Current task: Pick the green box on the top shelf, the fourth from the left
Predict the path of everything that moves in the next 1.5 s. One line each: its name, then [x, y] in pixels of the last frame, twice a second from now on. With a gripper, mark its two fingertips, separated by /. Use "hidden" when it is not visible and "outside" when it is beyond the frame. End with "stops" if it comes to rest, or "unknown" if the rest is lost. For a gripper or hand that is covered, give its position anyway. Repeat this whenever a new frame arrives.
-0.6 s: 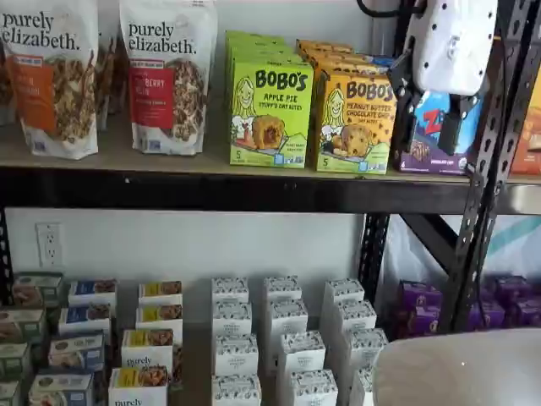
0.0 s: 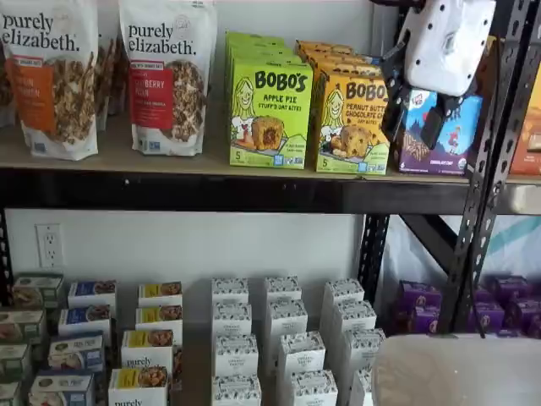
white gripper with black fingers: [388, 140]/[429, 148] [379, 133]/[418, 140] [361, 120]/[400, 128] [339, 110]/[378, 119]

